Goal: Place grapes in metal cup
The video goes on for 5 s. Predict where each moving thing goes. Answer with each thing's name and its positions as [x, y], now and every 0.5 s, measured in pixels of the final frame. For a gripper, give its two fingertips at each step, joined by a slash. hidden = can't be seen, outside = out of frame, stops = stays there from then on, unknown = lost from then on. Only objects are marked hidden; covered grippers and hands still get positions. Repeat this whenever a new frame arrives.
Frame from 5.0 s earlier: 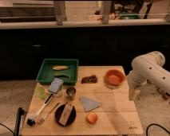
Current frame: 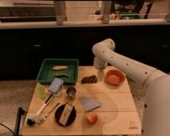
robot's right gripper: [100, 80]/[94, 66] [98, 80]/[91, 66] [95, 81]/[88, 68] [95, 82]/[88, 70] [95, 83]/[87, 72] [94, 84]/[86, 73] [94, 85]/[85, 73] [94, 85]/[85, 74] [94, 85]/[86, 74] [95, 85]/[86, 75] [95, 86]/[87, 75]

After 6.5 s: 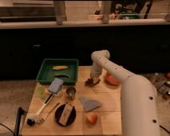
bunch of dark grapes: [92, 83] [90, 82] [88, 81] [86, 81] [84, 80] [82, 80] [80, 79] [78, 79] [77, 80] [76, 81] [76, 83]
robot's right gripper: [92, 81]/[92, 80] [91, 78]/[90, 78] [90, 75]/[89, 74] [91, 72]/[91, 72] [92, 69]/[91, 68] [87, 72]/[86, 71] [82, 74]/[81, 74] [78, 77]/[77, 76] [76, 79]/[75, 79] [76, 81]/[75, 80] [75, 82]/[74, 82]

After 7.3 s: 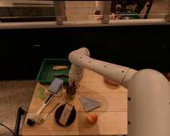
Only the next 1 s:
robot's right gripper: [73, 86]/[72, 86] [72, 87]/[70, 87] [72, 89]/[68, 88]

